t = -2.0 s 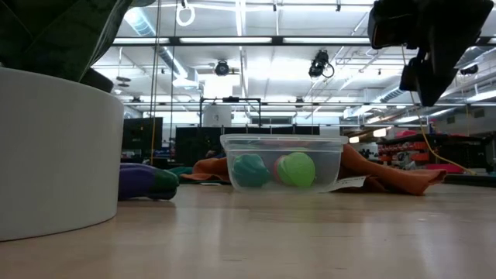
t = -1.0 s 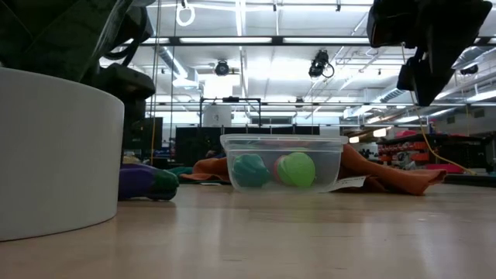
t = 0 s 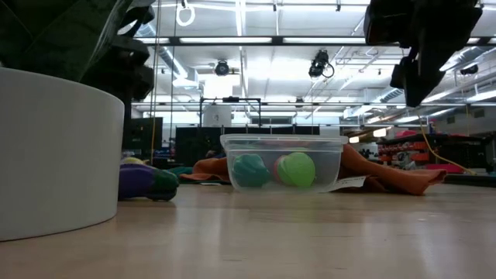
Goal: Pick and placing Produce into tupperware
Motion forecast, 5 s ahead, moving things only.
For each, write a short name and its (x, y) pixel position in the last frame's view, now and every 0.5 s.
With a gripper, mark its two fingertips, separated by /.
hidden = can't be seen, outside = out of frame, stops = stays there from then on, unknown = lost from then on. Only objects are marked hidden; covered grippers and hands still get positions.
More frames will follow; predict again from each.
yellow toy lemon: (131, 174) (144, 174) (148, 174) (139, 174) (132, 173) (143, 173) (154, 173) (160, 174) (160, 173) (162, 172) (179, 155)
robot's left gripper: (111, 161)/(130, 141) (115, 142)/(136, 127) (140, 135)/(157, 114) (137, 134)/(150, 113) (137, 161)/(154, 141) (130, 164)/(153, 145) (151, 164)/(157, 151) (151, 164)/(159, 151) (155, 174)/(164, 163) (156, 192)/(167, 183) (182, 171)/(192, 162)
robot's right gripper: (425, 81)/(413, 103) (400, 82)/(391, 101) (396, 80)/(387, 100) (359, 70)/(351, 88) (355, 72)/(346, 89) (354, 70)/(345, 87) (354, 70)/(345, 87) (354, 70)/(345, 87) (352, 69)/(344, 86) stops

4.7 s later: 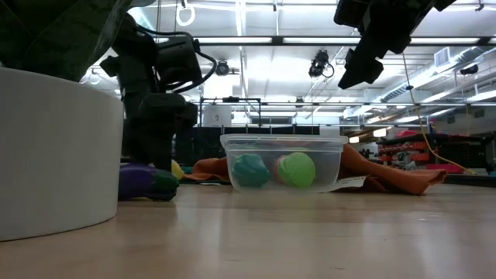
yellow toy lemon: (164, 171) (190, 144) (215, 116) (240, 88) (257, 100) (273, 128) (266, 147) (263, 160) (269, 169) stops
robot's left gripper: (162, 190)/(170, 182) (194, 147)/(202, 138) (221, 102)/(229, 90) (242, 105)/(250, 93) (260, 115)/(268, 102) (274, 140)/(282, 129) (272, 156)/(280, 149) (269, 163)/(276, 157) (268, 164)/(278, 155) (272, 137)/(280, 127) (241, 90)/(246, 77)
robot's right gripper: (350, 68)/(342, 85) (350, 69)/(342, 86) (381, 93)/(372, 107) (394, 100)/(387, 113) (399, 75)/(394, 92) (400, 70)/(396, 87) (398, 70)/(394, 87) (394, 69)/(391, 86) stops

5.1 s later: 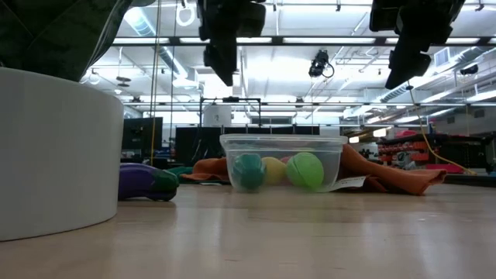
purple plush eggplant: (140, 182) (140, 182) (140, 182) (140, 182) (140, 182) (140, 183) (142, 182) (151, 177) (168, 164) (213, 128) (257, 91)
robot's left gripper: (231, 89)/(235, 75) (191, 98)/(194, 81) (166, 131)/(170, 107) (146, 149)/(148, 120) (158, 158)/(154, 128) (151, 186)/(144, 160) (154, 199)/(142, 184) (154, 200)/(145, 193) (161, 181)/(155, 174) (203, 110)/(202, 99) (261, 105)/(265, 97)
robot's right gripper: (392, 70)/(388, 86) (395, 67)/(389, 84) (396, 64)/(389, 81) stops

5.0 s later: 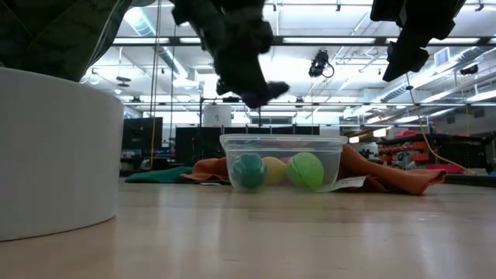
purple plush eggplant: (257, 91) (259, 129) (262, 152) stops
robot's left gripper: (261, 105)/(265, 97) (260, 140)/(265, 133) (260, 145)/(267, 136) (264, 87)/(271, 76) (250, 54)/(257, 43) (235, 41)/(242, 30) (210, 43)/(217, 32) (207, 46)/(213, 38) stops
robot's right gripper: (392, 64)/(387, 78) (392, 64)/(387, 78) (392, 64)/(387, 79) (400, 61)/(394, 76) (415, 8)/(410, 25) (432, 4)/(428, 18) (433, 14)/(429, 27) (413, 46)/(410, 58) (402, 59)/(399, 70) (391, 64)/(389, 73) (390, 59)/(387, 67)

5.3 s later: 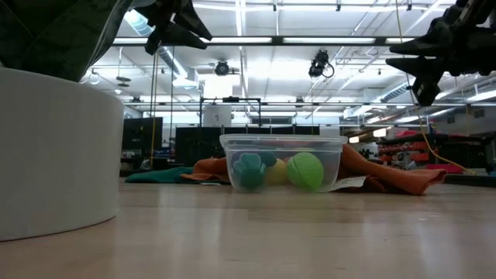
robot's left gripper: (206, 49)/(211, 41) (205, 50)/(210, 43) (205, 50)/(210, 43) (204, 52)/(209, 45) (204, 52)/(209, 45) (204, 52)/(209, 45) (205, 52)/(209, 45) (208, 43)/(211, 37) (188, 27)/(188, 25) (158, 35)/(158, 34) (139, 36)/(139, 35)
robot's right gripper: (389, 54)/(387, 61) (386, 47)/(385, 50) (387, 36)/(386, 38) (384, 40)/(384, 41) (382, 52)/(382, 53) (383, 73)/(383, 73) stops

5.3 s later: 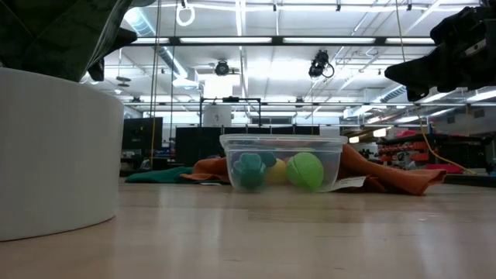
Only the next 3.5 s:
robot's left gripper: (136, 39)/(136, 39) (135, 38)/(135, 38) (134, 37)/(134, 37) (135, 50)/(135, 50) (124, 56)/(124, 56) (126, 71)/(123, 68) stops

